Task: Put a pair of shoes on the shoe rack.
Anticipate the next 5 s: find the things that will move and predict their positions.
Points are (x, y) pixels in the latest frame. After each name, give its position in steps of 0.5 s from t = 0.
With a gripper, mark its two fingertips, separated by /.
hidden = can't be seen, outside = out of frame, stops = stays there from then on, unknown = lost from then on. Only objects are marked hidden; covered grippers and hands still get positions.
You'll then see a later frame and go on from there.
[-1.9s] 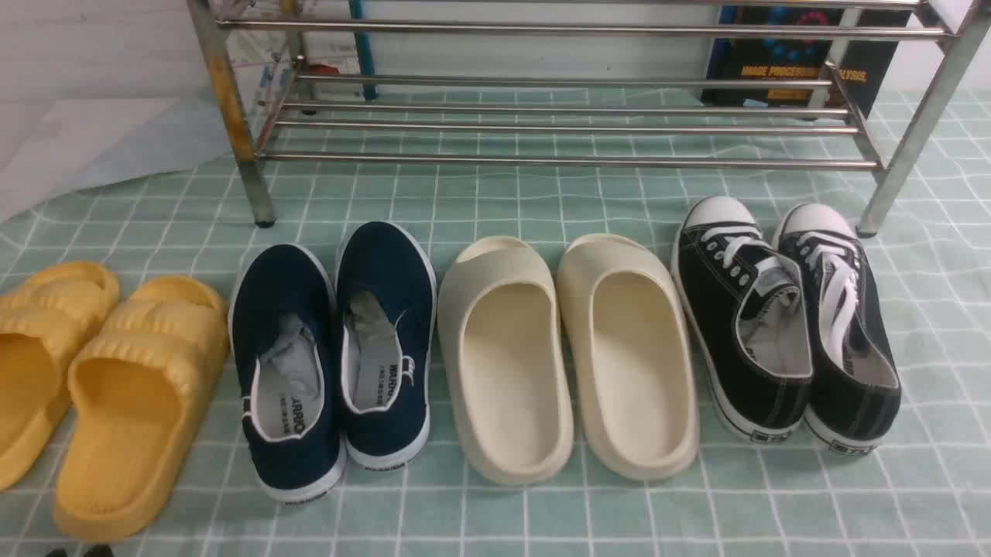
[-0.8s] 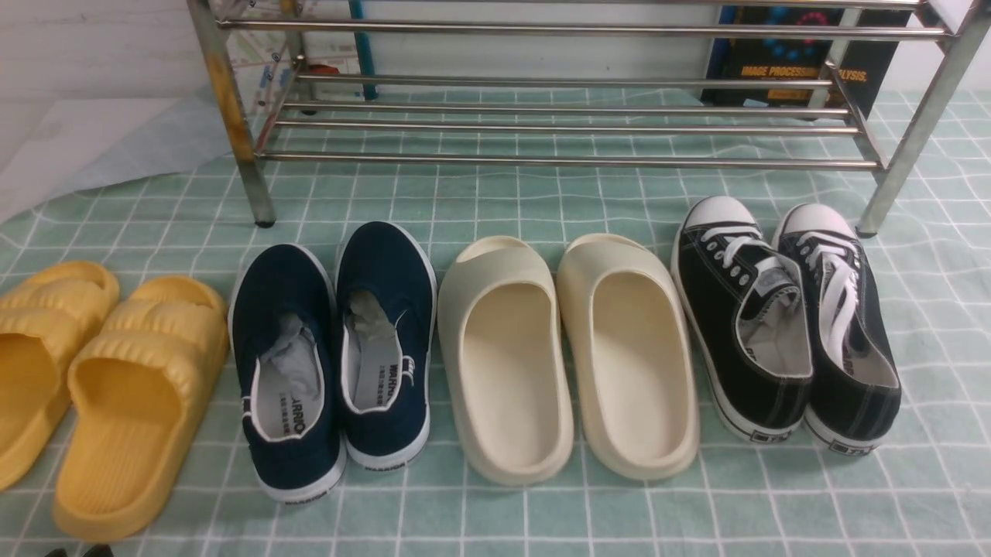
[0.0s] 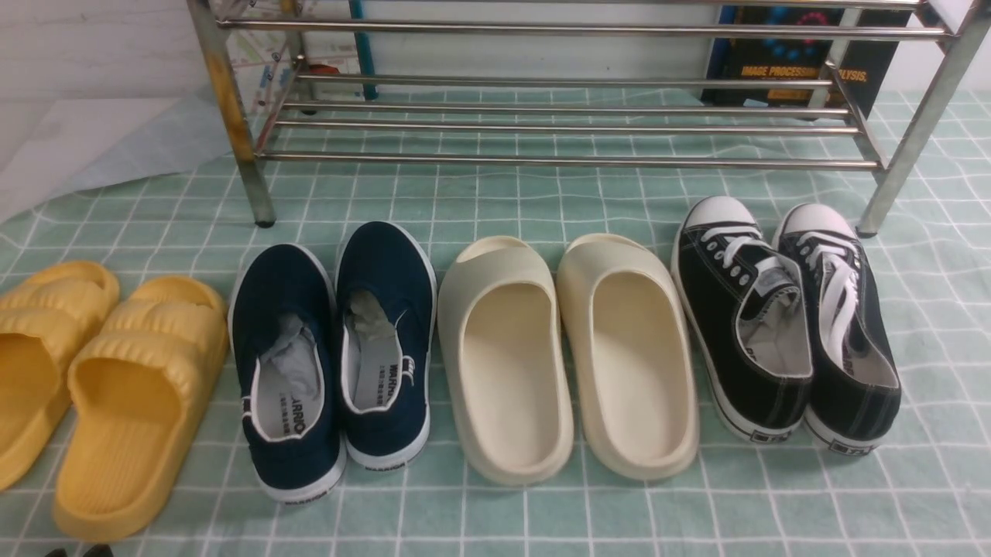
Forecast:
black lace-up sneaker: (841, 328) (841, 328) (841, 328) (841, 328) (850, 326) (885, 239) (815, 180) (818, 137) (829, 119) (833, 105) (828, 106)
black lace-up sneaker: (743, 319) (743, 319) (743, 319) (743, 319) (743, 319) (743, 319) (749, 316) (765, 313) stops
robot's right gripper: outside outside (849, 320)/(856, 318) (818, 382)/(862, 362) (841, 391)/(845, 390) (898, 290)/(902, 289) (808, 230)/(812, 228) (807, 179)/(811, 177) (813, 162)/(817, 161) (820, 132)/(824, 131) (805, 137)/(846, 121)

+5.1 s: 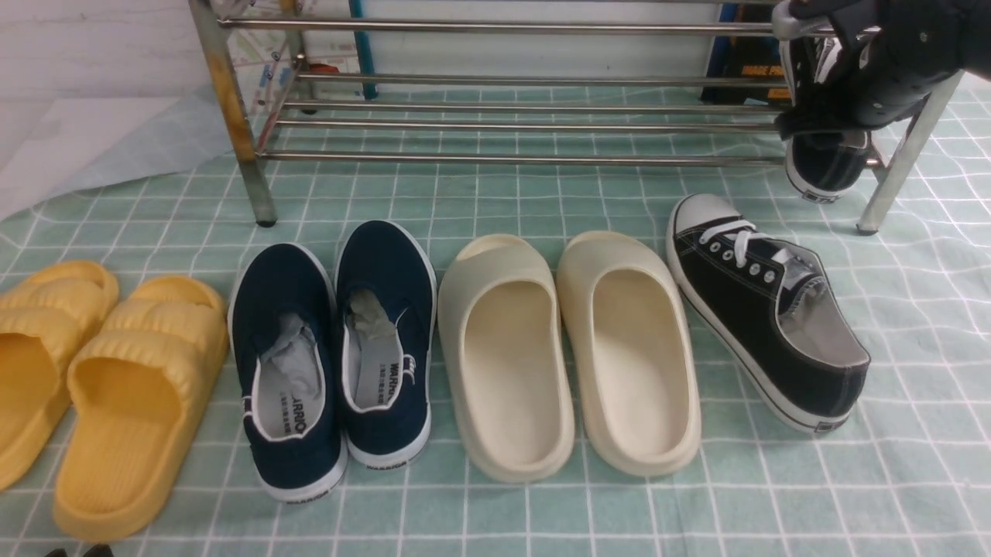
black lace-up sneaker: (827, 107) (830, 110) (856, 114) (815, 122) (797, 120) stops
black lace-up sneaker: (768, 313) (768, 313) (768, 313) (768, 313) (768, 313) (768, 313) (768, 313) (768, 313) (773, 296) (778, 280) (758, 182)
robot's right gripper: (803, 139)/(852, 120) (805, 168)/(840, 154) (848, 136)/(852, 133) (796, 155)/(798, 152) (798, 146)/(800, 142) (800, 147)/(814, 127) (792, 112)/(840, 83) (804, 189)/(857, 173) (757, 353)/(791, 345) (751, 330)/(752, 329) (723, 216)/(724, 216)

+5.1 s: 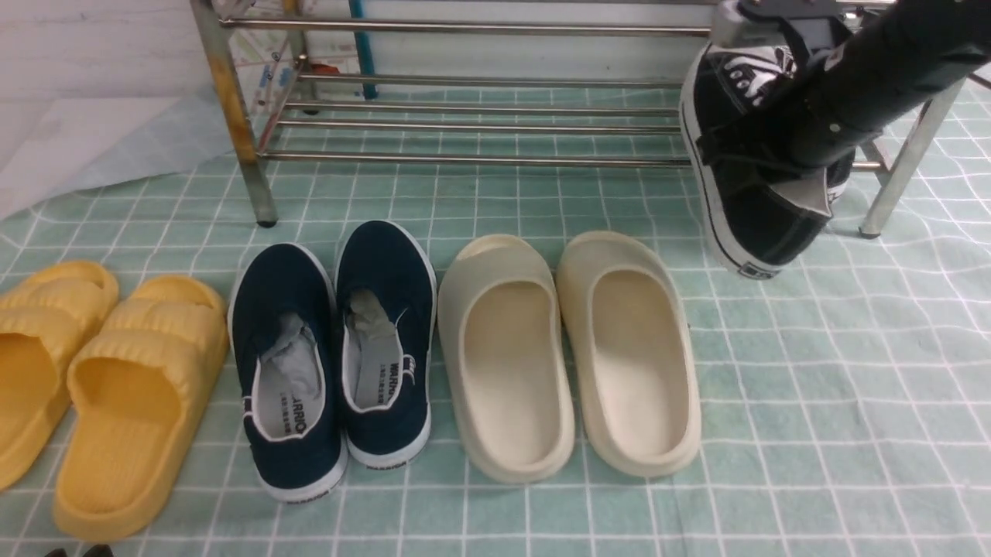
black lace-up sneaker: (753, 158) (715, 139) (717, 133) (715, 108) (705, 119) stops
robot's right gripper: (713, 188)/(715, 187) (688, 161)/(690, 161) (686, 156)/(688, 156) (693, 131)/(695, 131) (680, 119)/(702, 113) (685, 71)/(719, 66) outside outside outside outside outside

